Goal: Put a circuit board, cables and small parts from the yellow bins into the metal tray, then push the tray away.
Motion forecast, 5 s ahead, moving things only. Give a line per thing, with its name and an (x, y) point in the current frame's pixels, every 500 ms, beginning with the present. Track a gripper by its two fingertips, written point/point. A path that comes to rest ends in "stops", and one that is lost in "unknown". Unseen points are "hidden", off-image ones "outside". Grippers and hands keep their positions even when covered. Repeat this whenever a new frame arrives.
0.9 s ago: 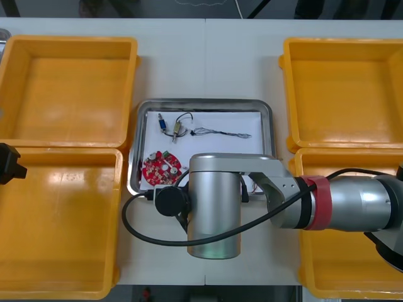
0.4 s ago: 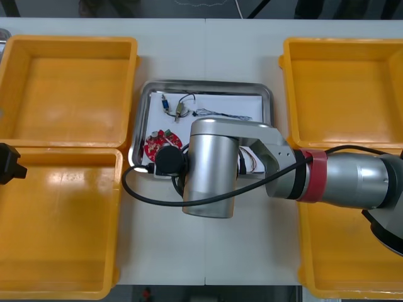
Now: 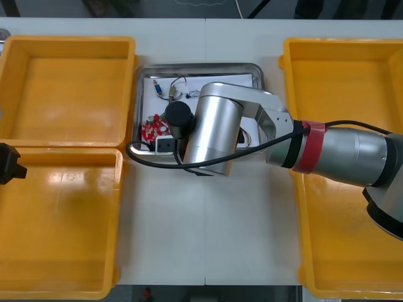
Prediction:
metal tray: (200, 109) (205, 93) (216, 78) (212, 70) (209, 64) (206, 62) stops
round red circuit board: (159, 130) (167, 113) (176, 94) (174, 87) (171, 82) (169, 80) stops
cable with blue and green connectors: (169, 90) (178, 75) (191, 60) (187, 53) (183, 48) (181, 46) stops
dark wire bundle: (213, 94) (220, 80) hidden hidden hidden hidden hidden hidden (220, 52) stops
curved multicolored cable: (219, 134) (225, 119) (232, 104) (229, 97) (225, 91) (223, 88) stops
robot's right gripper: (201, 155)/(201, 150) (209, 137)/(209, 132) (214, 121)/(215, 117) (211, 113)/(211, 108) (208, 105)/(208, 101) (205, 104)/(206, 97) (208, 115)/(210, 97) (210, 123)/(212, 103) (230, 128)/(243, 110) (280, 144)/(301, 135) (330, 149)/(353, 148)

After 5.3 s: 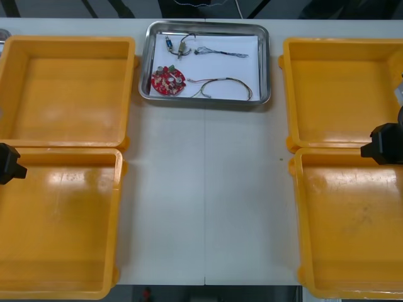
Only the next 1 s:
robot's right gripper: (364, 154)/(388, 155) (380, 163)/outside (376, 166)/(401, 169)

